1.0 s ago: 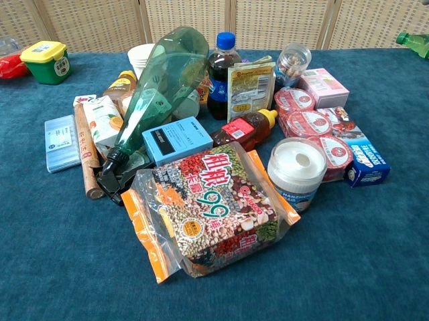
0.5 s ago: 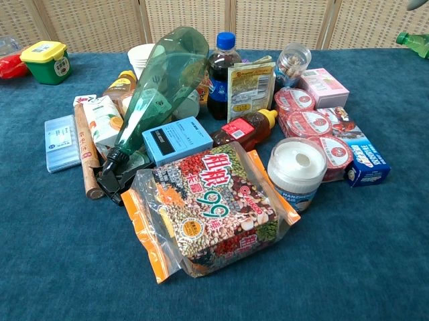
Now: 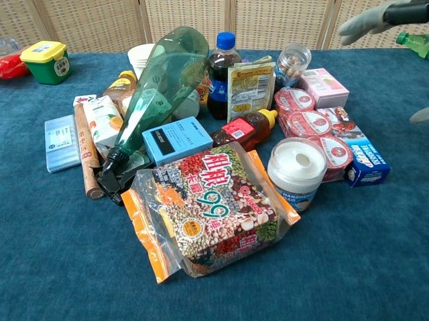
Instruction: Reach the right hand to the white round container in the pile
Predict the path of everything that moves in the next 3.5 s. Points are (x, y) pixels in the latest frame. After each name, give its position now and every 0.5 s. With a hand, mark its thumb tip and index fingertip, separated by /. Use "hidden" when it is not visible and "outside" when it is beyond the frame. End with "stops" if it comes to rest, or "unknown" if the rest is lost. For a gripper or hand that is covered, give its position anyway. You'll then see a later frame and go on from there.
white round container with blue label: (296, 175) (296, 175) (296, 175) (296, 175) (296, 175) (330, 185) (343, 158) (352, 101)
right five-fingered robot hand: (410, 120)/(342, 42) (383, 152)/(294, 78) (371, 167)/(277, 108) (363, 179)/(271, 131) (355, 192)/(259, 152) (356, 199)/(297, 175) (370, 179)/(304, 148) (383, 126)/(305, 92)

